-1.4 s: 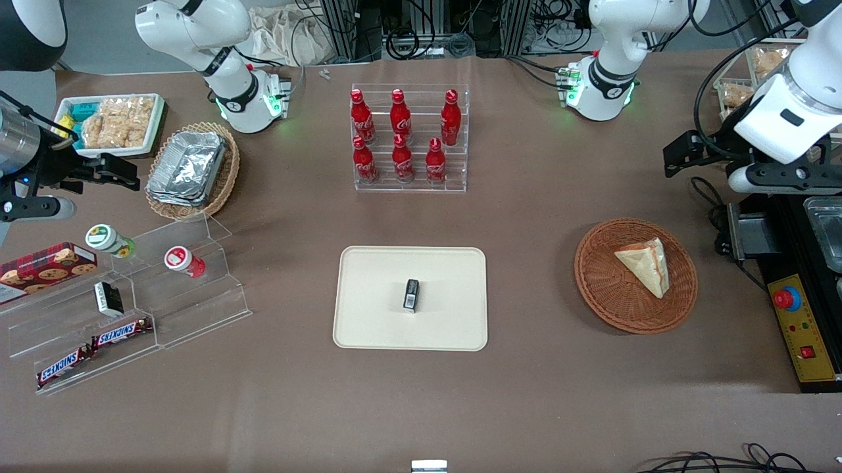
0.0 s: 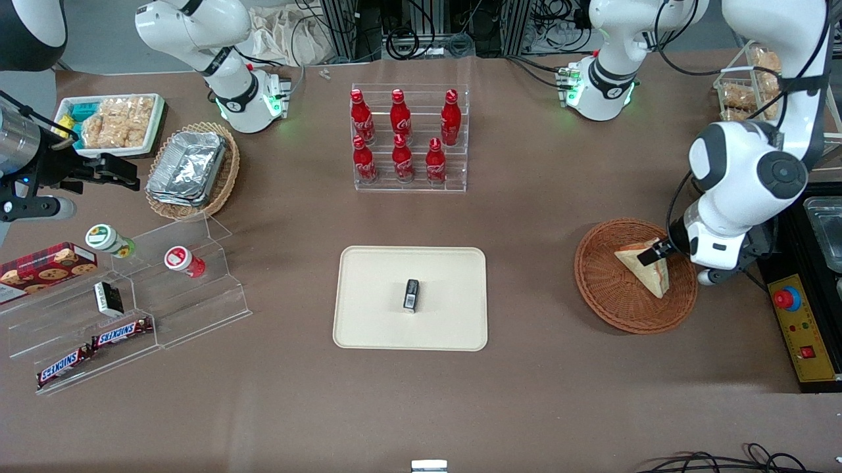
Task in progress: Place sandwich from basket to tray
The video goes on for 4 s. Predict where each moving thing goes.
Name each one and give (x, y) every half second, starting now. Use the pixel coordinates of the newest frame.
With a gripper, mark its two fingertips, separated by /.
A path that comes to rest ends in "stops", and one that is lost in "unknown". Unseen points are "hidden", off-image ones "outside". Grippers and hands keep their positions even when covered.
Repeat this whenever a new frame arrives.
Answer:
triangular sandwich: (645, 265) (646, 260) (648, 255) (624, 245) (535, 257) (485, 284) (472, 289) stops
right gripper: (641, 258)/(654, 269) (641, 255)/(655, 266) (642, 253)/(656, 262) (617, 242)/(632, 253) (527, 254)/(543, 262) (477, 287)/(495, 288) (461, 294)/(481, 295) (464, 287)/(485, 291) (521, 249)/(541, 255)

